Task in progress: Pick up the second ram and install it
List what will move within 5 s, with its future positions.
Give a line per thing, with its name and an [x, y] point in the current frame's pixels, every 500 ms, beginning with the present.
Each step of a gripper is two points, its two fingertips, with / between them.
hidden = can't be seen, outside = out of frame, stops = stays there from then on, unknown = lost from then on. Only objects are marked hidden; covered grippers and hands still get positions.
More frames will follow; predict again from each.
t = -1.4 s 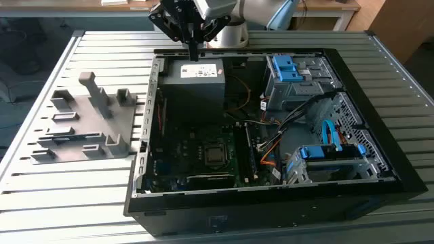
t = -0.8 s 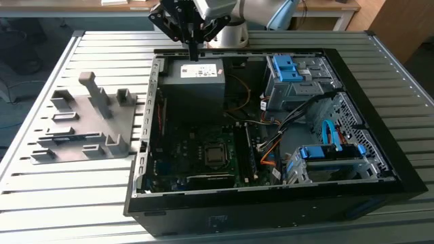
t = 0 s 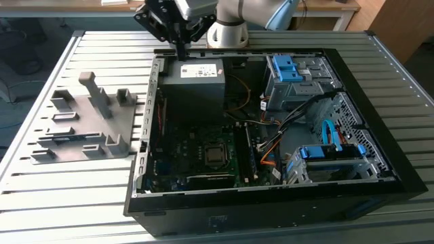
gripper: [185, 60]/[185, 60] [173, 60]/[173, 60] [163, 61]/[163, 61] [152, 61]/[152, 61] [144, 61]/[144, 61] [137, 61]/[137, 61] [128, 62]/[128, 62] [118, 62]/[117, 62] [105, 63]/[105, 63] [96, 64]/[96, 64] [87, 65]/[87, 65]

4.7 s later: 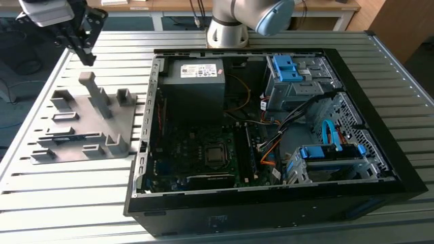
gripper: [92, 64]/[92, 64] [83, 66]/[83, 66] [75, 69]/[75, 69] [70, 73]/[70, 73] [66, 78]/[66, 78] [64, 84]/[63, 84] [60, 89]/[60, 89] [58, 92]/[58, 92] [58, 95]/[58, 95] [58, 98]/[58, 98] [58, 100]/[58, 100]

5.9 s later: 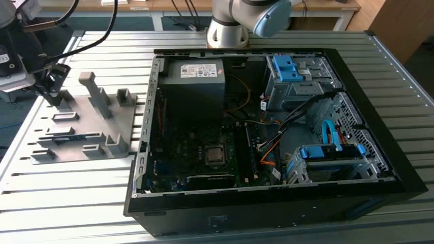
gripper: [58, 104]/[58, 104] [59, 106]/[58, 106] [59, 108]/[59, 108] [60, 110]/[59, 110] [60, 113]/[60, 113] [60, 115]/[60, 115] [59, 120]/[59, 120] [59, 126]/[59, 126] [61, 128]/[60, 128] [63, 130]/[63, 130] [65, 130]/[65, 130]

